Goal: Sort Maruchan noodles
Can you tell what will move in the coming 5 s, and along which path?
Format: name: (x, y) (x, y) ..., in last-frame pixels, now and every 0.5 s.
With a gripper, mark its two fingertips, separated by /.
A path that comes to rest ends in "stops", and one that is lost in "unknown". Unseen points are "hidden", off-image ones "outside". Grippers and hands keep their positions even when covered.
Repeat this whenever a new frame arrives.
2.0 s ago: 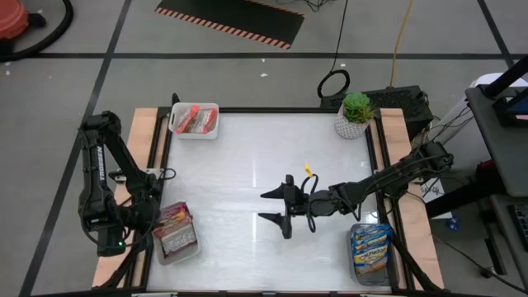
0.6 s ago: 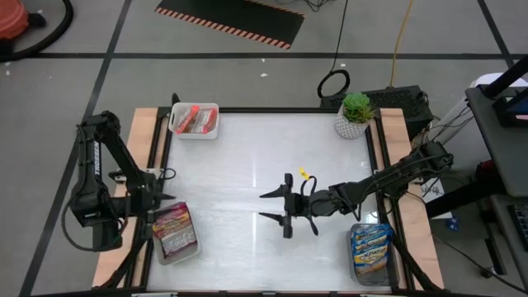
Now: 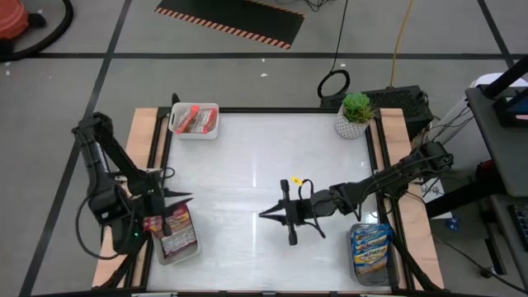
robot's left gripper: (193, 194)/(194, 198) (211, 212)/(211, 216) (226, 211)/(225, 215) (218, 192)/(217, 195) (215, 184)/(214, 188) (214, 181)/(213, 184) (211, 178)/(210, 181) (207, 172)/(206, 176) (210, 171)/(209, 175) stops
robot's right gripper: (258, 214)/(258, 213) (259, 214)/(259, 214) (264, 220)/(264, 220) (277, 217)/(277, 217) (301, 206)/(301, 206) (311, 199)/(311, 199) (313, 197)/(313, 197) (315, 196)/(315, 196) (317, 187)/(317, 187) (323, 180)/(323, 180) (327, 179)/(327, 179)

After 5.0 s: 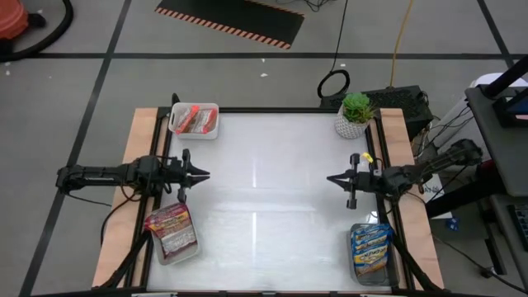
robot's right gripper: (327, 179)/(327, 179) (332, 198)/(332, 198) (331, 195)/(331, 195) (333, 194)/(333, 194) (331, 184)/(331, 184) (330, 182)/(330, 182) (329, 178)/(329, 178) stops

